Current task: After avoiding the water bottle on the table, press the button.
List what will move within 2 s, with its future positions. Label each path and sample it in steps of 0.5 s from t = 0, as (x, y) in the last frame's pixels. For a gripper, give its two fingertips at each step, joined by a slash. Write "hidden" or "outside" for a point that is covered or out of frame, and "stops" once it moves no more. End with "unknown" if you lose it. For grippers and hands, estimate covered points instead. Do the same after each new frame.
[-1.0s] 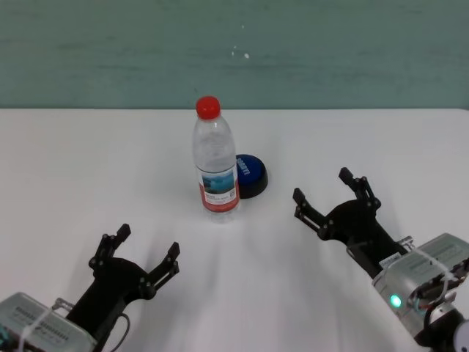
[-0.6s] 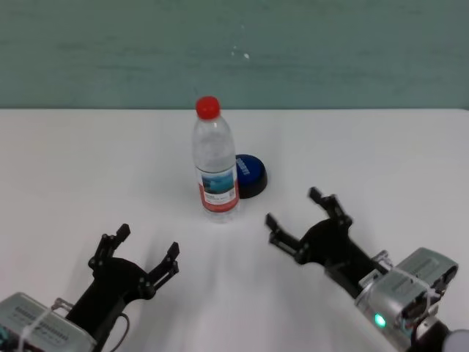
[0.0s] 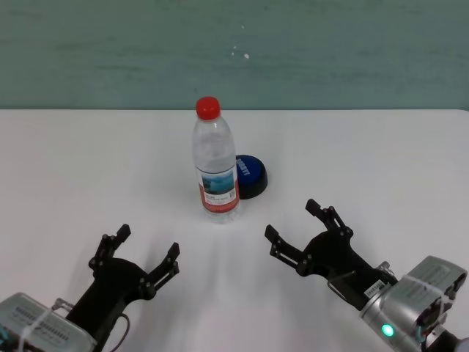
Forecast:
robot's right gripper: (265, 222)/(304, 198) (272, 214)/(311, 193) stops

